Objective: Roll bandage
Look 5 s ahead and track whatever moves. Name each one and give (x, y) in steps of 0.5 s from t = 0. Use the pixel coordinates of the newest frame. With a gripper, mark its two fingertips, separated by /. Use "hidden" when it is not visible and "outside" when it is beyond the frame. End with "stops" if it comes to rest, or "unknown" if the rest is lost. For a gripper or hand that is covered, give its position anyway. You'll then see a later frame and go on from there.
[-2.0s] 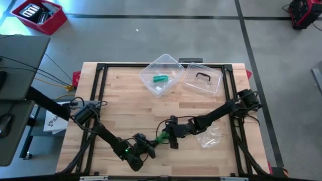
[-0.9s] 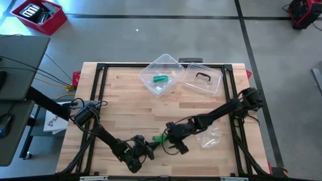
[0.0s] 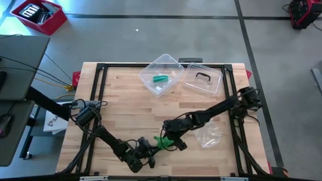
green bandage: (164, 142) (164, 144) (162, 143) (162, 128) (160, 120) (160, 121) (162, 124) stops
clear plastic bag: (206, 132) (206, 132) (206, 132) (206, 132) (206, 132) (206, 132) (206, 132) (204, 134) (195, 132) (190, 131) (188, 132)
robot's left gripper: (160, 148)/(160, 148) (161, 147)/(161, 147) (160, 147)/(160, 147) (155, 144)/(157, 148) (150, 130)/(153, 133) (151, 129)/(154, 132) (155, 131)/(157, 135) (163, 129)/(165, 133) (172, 128)/(174, 133) (177, 126)/(178, 133) (179, 123)/(180, 129)
robot's right gripper: (168, 146)/(163, 139) (169, 151)/(164, 142) (165, 145)/(165, 144) (167, 126)/(167, 124) (162, 123)/(161, 118) (167, 122)/(166, 114) (197, 129)/(195, 122) (194, 126)/(194, 123) (184, 122)/(184, 122) (184, 127)/(184, 127) (183, 128)/(183, 128)

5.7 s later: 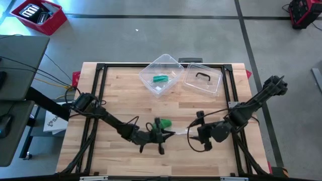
clear plastic bag: (185, 132) (180, 132) (180, 131) (180, 130) (179, 131) (179, 132) (177, 131) stops
robot's left gripper: (176, 132)/(176, 132) (175, 132)/(175, 132) (175, 132)/(175, 132) (175, 132)/(175, 132) (175, 132)/(175, 132) (175, 132)/(175, 132) (176, 132)/(177, 134) (176, 132)/(177, 139) (178, 131)/(179, 134) stops
robot's right gripper: (189, 137)/(187, 128) (178, 134)/(178, 130) (178, 134)/(178, 134) (179, 134)/(179, 133) (180, 130)/(180, 129) (180, 136)/(179, 132) (180, 132)/(179, 132) stops

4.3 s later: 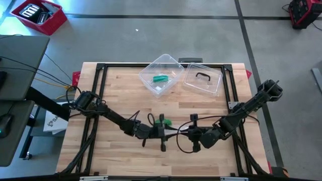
robot's left gripper: (179, 130)/(179, 134) (179, 132)/(179, 133) (178, 131)/(178, 131) (178, 131)/(178, 131) (177, 133)/(177, 133) (173, 135)/(173, 135) stops
robot's right gripper: (180, 132)/(180, 132) (180, 132)/(180, 132) (181, 134)/(181, 130) (178, 134)/(178, 131) (179, 132)/(179, 131) (181, 134)/(181, 133) (186, 135)/(186, 135) (187, 136)/(186, 135) (181, 135)/(180, 128) (178, 136)/(177, 129) (177, 137)/(175, 131)

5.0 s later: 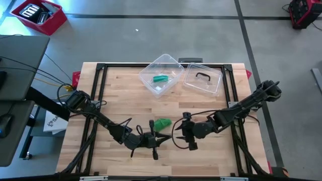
clear plastic bag: (174, 135) (173, 134) (173, 134) (170, 131) (169, 130) (171, 132) (173, 135) (174, 136) (174, 137) (173, 135) (172, 128)
robot's left gripper: (171, 137)/(171, 137) (171, 137)/(171, 137) (171, 137)/(171, 137) (171, 137)/(171, 137) (171, 137)/(171, 137) (172, 138)/(172, 138) (172, 138)/(172, 138) (173, 139)/(173, 139) (173, 139)/(173, 139) (173, 139)/(173, 139) (166, 125)/(167, 132)
robot's right gripper: (176, 138)/(175, 131) (177, 135)/(176, 129) (178, 138)/(176, 132) (176, 137)/(175, 131) (176, 131)/(175, 125) (177, 132)/(176, 127) (177, 137)/(176, 131) (175, 131)/(175, 127) (177, 140)/(176, 137) (174, 138)/(173, 136) (181, 110)/(181, 110)

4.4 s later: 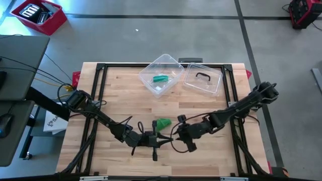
clear plastic bag: (173, 137) (172, 129) (171, 122) (170, 119) (171, 118) (170, 116) (169, 115) (169, 115) (167, 116) (165, 117) (164, 116)
robot's left gripper: (173, 139)/(173, 139) (166, 127)/(168, 133) (168, 118)/(170, 124) (176, 112)/(178, 118) (176, 116)/(177, 122) (175, 113)/(177, 119) (177, 109)/(179, 115) (175, 110)/(176, 116) (172, 112)/(173, 117) (170, 115)/(171, 117) (169, 114)/(170, 117)
robot's right gripper: (174, 139)/(173, 135) (181, 113)/(181, 113) (179, 118)/(179, 118) (178, 117)/(178, 117) (180, 115)/(180, 115) (179, 112)/(179, 112) (177, 114)/(177, 114) (177, 117)/(177, 117) (174, 115)/(174, 115) (172, 117)/(172, 117) (171, 118)/(171, 118)

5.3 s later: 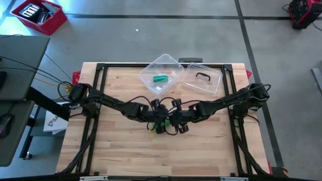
robot's left gripper: (168, 115)/(168, 115) (164, 113)/(164, 113) (167, 115)/(167, 115) (168, 109)/(168, 109) (165, 107)/(165, 107) (167, 111)/(167, 111) (166, 111)/(166, 111) (169, 111)/(169, 111) (168, 111)/(168, 111) (169, 110)/(171, 113) (171, 109)/(171, 110)
robot's right gripper: (171, 117)/(171, 116) (176, 122)/(174, 117) (170, 121)/(168, 116) (172, 120)/(170, 115) (173, 120)/(171, 115) (171, 113)/(170, 109) (172, 116)/(170, 111) (172, 116)/(170, 111) (173, 119)/(171, 114) (171, 114)/(171, 114) (171, 116)/(171, 116)

